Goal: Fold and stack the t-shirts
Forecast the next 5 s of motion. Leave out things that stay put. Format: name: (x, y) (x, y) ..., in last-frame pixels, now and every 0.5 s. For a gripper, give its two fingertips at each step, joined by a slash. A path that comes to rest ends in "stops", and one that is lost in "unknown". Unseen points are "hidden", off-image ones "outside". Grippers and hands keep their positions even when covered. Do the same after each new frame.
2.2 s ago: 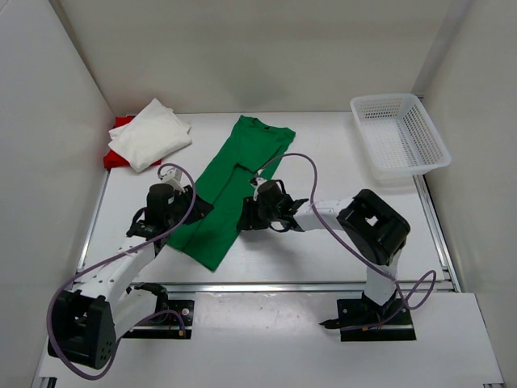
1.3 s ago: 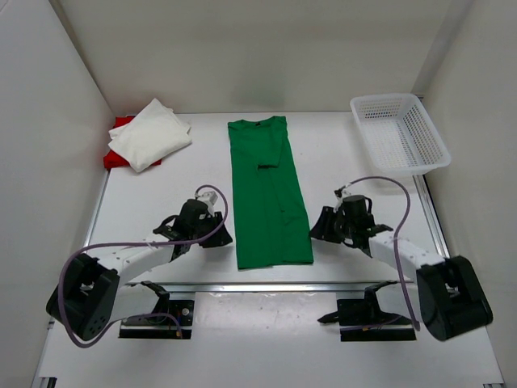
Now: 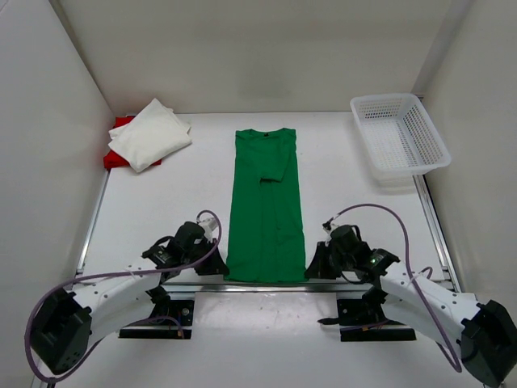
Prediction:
green t-shirt: (266, 207) (267, 183) (267, 177) (266, 176) (266, 176) (263, 176) (258, 176) (257, 176) (257, 177) (258, 179) (258, 182)
robot's left gripper: (229, 271)/(229, 271) (233, 204)/(233, 204) (236, 186)/(236, 186) (228, 174)/(232, 172) (242, 215)/(244, 215) (240, 216)/(242, 216) (230, 216)/(232, 215) (238, 190)/(240, 189) (231, 184)/(233, 182) (219, 195)/(225, 189) (215, 217)/(223, 214)
robot's right gripper: (305, 274)/(307, 274) (302, 201)/(304, 202) (301, 182)/(302, 182) (297, 174)/(301, 174) (263, 201)/(265, 201) (259, 184)/(261, 183) (283, 184)/(285, 184) (279, 202)/(281, 202) (282, 213)/(284, 213) (286, 215)/(295, 214) (286, 224)/(293, 225)

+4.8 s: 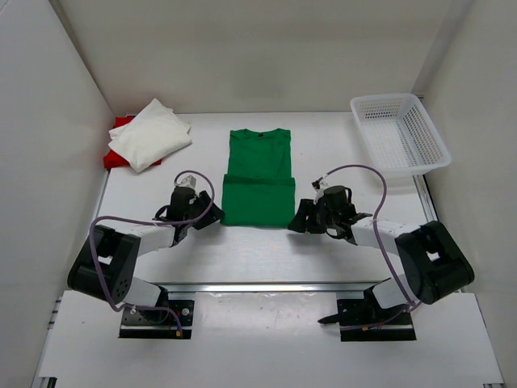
green t-shirt: (258, 179) (258, 188) (258, 197) (258, 201) (260, 182) stops
robot's left gripper: (214, 217)/(224, 213) (222, 216)/(222, 216) (222, 230)/(222, 230) (222, 220)/(222, 220) (223, 162)/(223, 162) (213, 149)/(217, 145) (236, 163)/(239, 161) (229, 162)/(233, 157) (241, 188)/(242, 187) (233, 208)/(236, 206) (211, 197)/(221, 190)
robot's right gripper: (289, 227)/(300, 227) (288, 224)/(290, 224) (291, 234)/(292, 234) (290, 225)/(292, 225) (290, 155)/(292, 155) (286, 149)/(291, 150) (281, 196)/(282, 196) (284, 200)/(286, 201) (277, 168)/(279, 169) (281, 166)/(282, 166) (281, 161)/(289, 163)

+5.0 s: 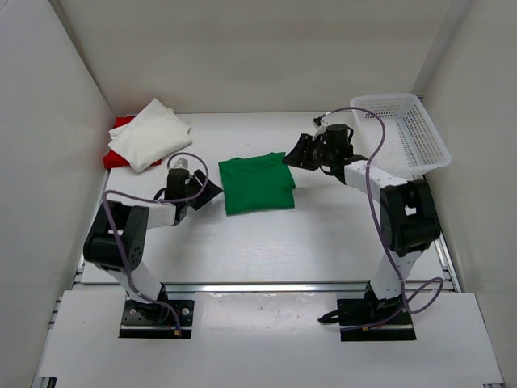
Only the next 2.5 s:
green t-shirt: (257, 183) (269, 176) (250, 143) (166, 120) (157, 136) (157, 136)
robot's left gripper: (211, 197)/(221, 190) (243, 178)/(243, 178) (247, 103)/(247, 103) (131, 165)/(134, 145) (156, 147)/(168, 130) (216, 213)/(236, 209)
robot's right gripper: (281, 161)/(289, 163) (283, 181)/(290, 183) (292, 194)/(298, 196) (282, 203)/(290, 204) (272, 223)/(294, 223) (277, 228)/(300, 225)

